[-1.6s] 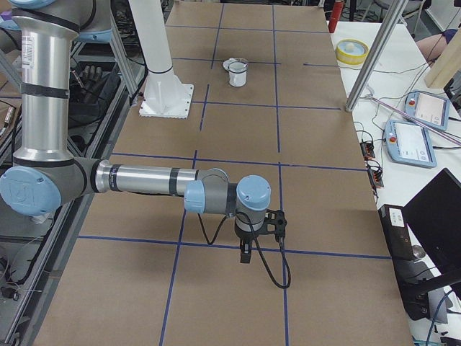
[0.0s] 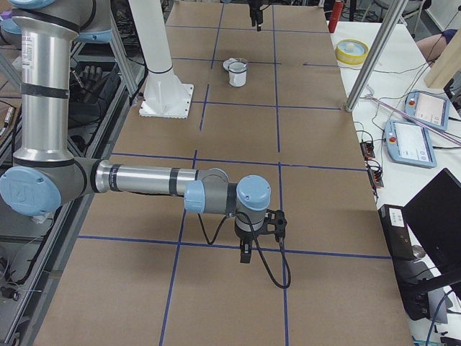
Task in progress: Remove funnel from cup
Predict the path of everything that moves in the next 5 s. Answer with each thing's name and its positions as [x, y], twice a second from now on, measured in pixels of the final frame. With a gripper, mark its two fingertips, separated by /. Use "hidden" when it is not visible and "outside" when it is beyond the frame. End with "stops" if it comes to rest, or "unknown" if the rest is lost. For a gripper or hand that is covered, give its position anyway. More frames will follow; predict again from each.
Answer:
clear glass funnel: [238, 66] [238, 66] [238, 66] [238, 66] [238, 66] [237, 63] [247, 53] [265, 50] [285, 59] [293, 62] [296, 62]
robot's left gripper: [252, 33]/[258, 37] [247, 50]/[257, 56] [242, 62]/[254, 67] [239, 68]/[250, 73] [241, 71]/[246, 73] [243, 71]/[243, 71] [253, 55]/[254, 55] [276, 47]/[277, 47] [294, 57]/[295, 57] [302, 58]/[303, 58] [302, 58]/[303, 57]

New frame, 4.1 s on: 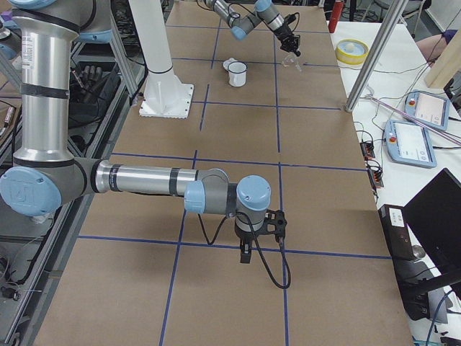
clear glass funnel: [290, 61] [293, 62] [297, 63] [295, 66] [293, 71] stops
robot's left gripper: [297, 58]/[298, 58] [303, 58]/[303, 58] [302, 58]/[302, 58] [298, 64]/[299, 63] [296, 67]/[297, 66] [296, 68]/[296, 67] [294, 69]/[296, 67] [286, 69]/[294, 62] [269, 62]/[279, 58] [256, 56]/[265, 57] [241, 52]/[249, 56]

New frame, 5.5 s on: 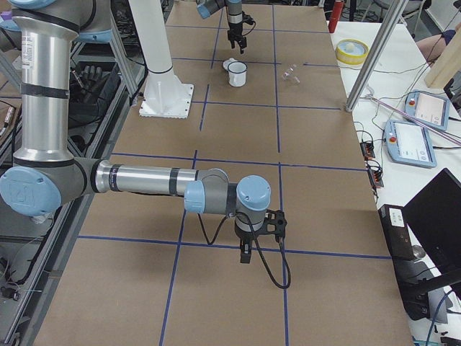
white lid with knob: [231, 64] [231, 64] [231, 64] [231, 64] [231, 64] [231, 64] [231, 64] [233, 61] [238, 54] [242, 47] [242, 53]
robot's left gripper: [233, 51]/[241, 56] [230, 52]/[238, 57] [229, 57]/[236, 62] [226, 61]/[231, 66] [226, 63]/[230, 66] [226, 62]/[231, 66] [227, 62]/[232, 65] [228, 62]/[231, 65] [232, 57]/[235, 59] [238, 45]/[242, 47] [239, 52]/[243, 54]

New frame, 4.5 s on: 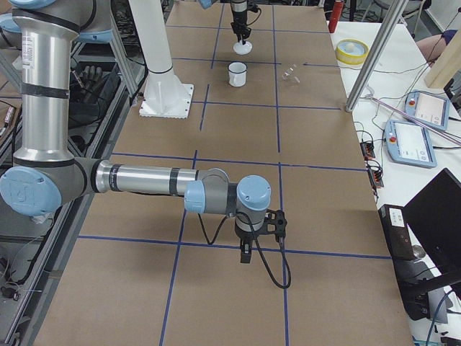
white lid with knob: [243, 47] [241, 54] [240, 57] [239, 60] [238, 62] stops
robot's left gripper: [239, 45]/[243, 47] [238, 52]/[242, 55] [234, 58]/[238, 61] [235, 59]/[239, 62] [235, 61]/[239, 63] [236, 62]/[240, 64] [236, 62]/[239, 65] [234, 60]/[241, 65] [234, 60]/[241, 65] [241, 51]/[248, 56] [258, 26]/[262, 32]

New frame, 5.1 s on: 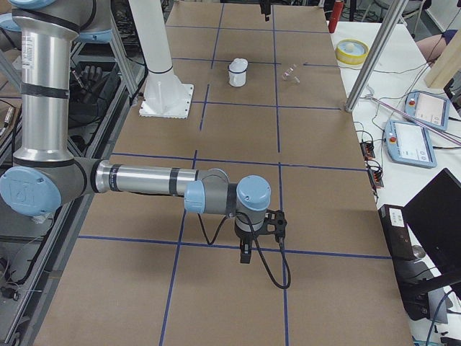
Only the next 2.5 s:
robot's left gripper: [261, 19]/[265, 25] outside outside outside outside outside

